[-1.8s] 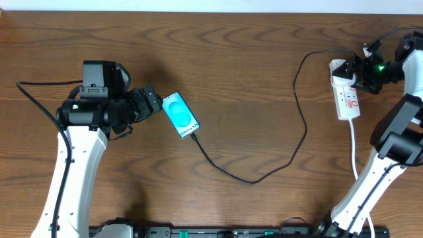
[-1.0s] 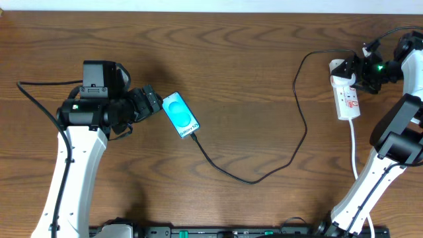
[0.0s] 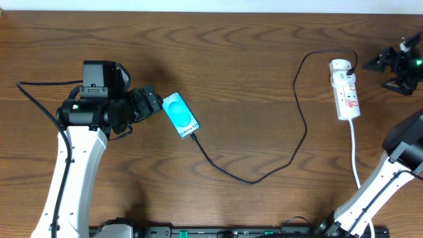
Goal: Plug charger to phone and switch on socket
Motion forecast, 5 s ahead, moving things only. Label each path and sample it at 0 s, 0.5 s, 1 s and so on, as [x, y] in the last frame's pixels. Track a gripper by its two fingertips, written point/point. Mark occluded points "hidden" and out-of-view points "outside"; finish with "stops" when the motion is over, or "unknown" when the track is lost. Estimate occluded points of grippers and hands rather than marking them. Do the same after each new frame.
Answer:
robot's left gripper: [134, 116]/[161, 100] [134, 106]/[161, 91] [134, 105]/[161, 90] [134, 105]/[161, 90] [134, 105]/[161, 90] [134, 107]/[161, 92] [123, 118]/[153, 104] [111, 120]/[144, 110] [106, 125]/[134, 119] [102, 137]/[127, 127] [106, 144]/[132, 133]
robot's right gripper: [365, 67]/[383, 84] [388, 48]/[416, 63] [383, 58]/outside [385, 60]/outside stops

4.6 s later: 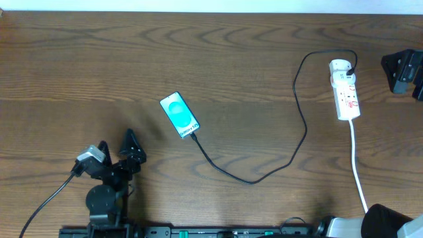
robot's right gripper: [385, 60]/outside [385, 60]/outside [385, 60]/outside [385, 60]/outside [383, 38]/outside [338, 72]/[400, 52] [299, 128]/[342, 114] [290, 144]/[324, 131] [293, 142]/[328, 133] [305, 138]/[340, 137] [306, 138]/[341, 137]

